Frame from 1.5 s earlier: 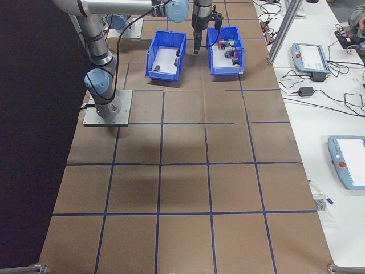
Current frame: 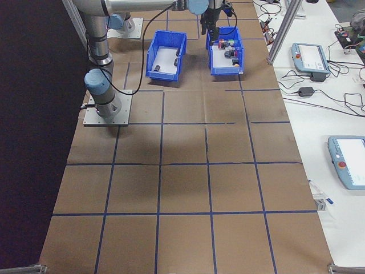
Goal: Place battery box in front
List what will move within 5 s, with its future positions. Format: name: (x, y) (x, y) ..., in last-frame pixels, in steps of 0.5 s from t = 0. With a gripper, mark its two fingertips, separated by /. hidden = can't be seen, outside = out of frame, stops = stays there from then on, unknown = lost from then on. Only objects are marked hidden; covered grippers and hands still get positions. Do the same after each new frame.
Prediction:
blue bin with black batteries: (167, 56) (167, 56) (167, 56) (167, 56) (167, 56) (167, 56) (167, 56) (166, 56) (164, 56) (181, 42) (197, 27)
blue bin with colored push buttons: (225, 51) (225, 51) (225, 51) (225, 51) (227, 51) (231, 50) (234, 50) (237, 59) (241, 73) (234, 80) (227, 87)
robot's left gripper: (174, 1)/(180, 8) (160, 16)/(171, 21) (156, 33)/(169, 34) (153, 40)/(166, 41) (152, 41)/(165, 42) (149, 43)/(162, 45) (149, 46)/(157, 47) (151, 49)/(151, 49) (153, 47)/(153, 47) (170, 30)/(170, 30) (183, 21)/(183, 21)
robot's right gripper: (204, 35)/(211, 45) (207, 30)/(219, 36) (208, 33)/(222, 35) (209, 40)/(223, 40) (211, 46)/(215, 46) (214, 47)/(215, 47) (217, 46)/(217, 46) (224, 52)/(224, 52) (224, 66)/(225, 66) (217, 79)/(217, 79) (207, 84)/(207, 84)

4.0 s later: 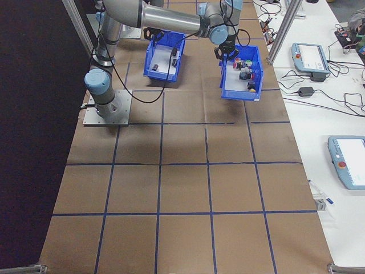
blue bin with black batteries: (164, 56) (181, 42) (197, 27) (207, 28) (215, 33) (222, 40) (223, 50) (222, 52) stops
blue bin with colored push buttons: (241, 73) (234, 80) (227, 87) (219, 88) (209, 87) (203, 89) (201, 95) (195, 91) (189, 87) (184, 83) (182, 75)
robot's left gripper: (153, 47)/(153, 47) (170, 30)/(170, 30) (183, 21)/(183, 21) (193, 22)/(193, 22) (204, 27)/(204, 27) (208, 35)/(208, 35) (205, 43)/(210, 42) (203, 41)/(214, 40) (200, 29)/(212, 27) (189, 6)/(200, 8) outside
robot's right gripper: (224, 66)/(225, 66) (217, 79)/(217, 79) (207, 84)/(207, 84) (201, 83)/(201, 83) (187, 83)/(188, 83) (182, 84)/(182, 84) (181, 90)/(182, 90) (177, 91)/(177, 91) (167, 88)/(168, 88) (165, 80)/(165, 80) (163, 73)/(164, 73)

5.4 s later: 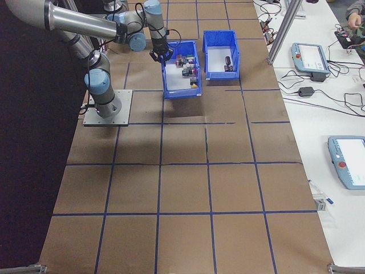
blue bin with colored push buttons: (181, 70) (182, 63) (181, 58) (178, 57) (176, 58) (174, 60) stops
robot's right gripper: (164, 67)/(165, 67) (166, 56)/(166, 56) (164, 54)/(165, 54) (162, 53)/(163, 53) (154, 53)/(166, 55) (154, 51)/(167, 52) (155, 40)/(169, 42) (170, 45)/(183, 49) (183, 51)/(191, 60) (192, 46)/(193, 57) (195, 45)/(195, 57)

